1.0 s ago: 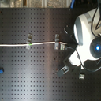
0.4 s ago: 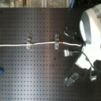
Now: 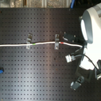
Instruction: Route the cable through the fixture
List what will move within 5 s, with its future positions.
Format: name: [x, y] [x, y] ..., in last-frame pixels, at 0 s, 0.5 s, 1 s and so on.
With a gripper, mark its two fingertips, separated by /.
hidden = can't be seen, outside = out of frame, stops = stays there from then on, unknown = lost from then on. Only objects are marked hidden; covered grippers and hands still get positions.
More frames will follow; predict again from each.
white cable with colored marks: [50, 42] [51, 42] [51, 42] [51, 42] [51, 42] [50, 42] [49, 42] [48, 42] stops
robot's right gripper: [83, 49]/[83, 48] [83, 50]/[84, 49] [87, 53]/[87, 52] [90, 49]/[90, 48] [88, 47]/[88, 46] [81, 48]/[81, 47] [76, 49]/[77, 48] [75, 46]/[76, 45] [74, 46]/[75, 45] stops

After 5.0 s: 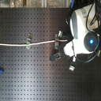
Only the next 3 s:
white cable with colored marks: [48, 42] [49, 42] [49, 42] [49, 42] [50, 42] [50, 42] [51, 42]
robot's right gripper: [74, 45]/[75, 45] [77, 40]/[77, 40] [77, 38]/[78, 38] [77, 41]/[78, 41] [77, 42]/[77, 42] [77, 42]/[78, 43] [78, 38]/[79, 38]

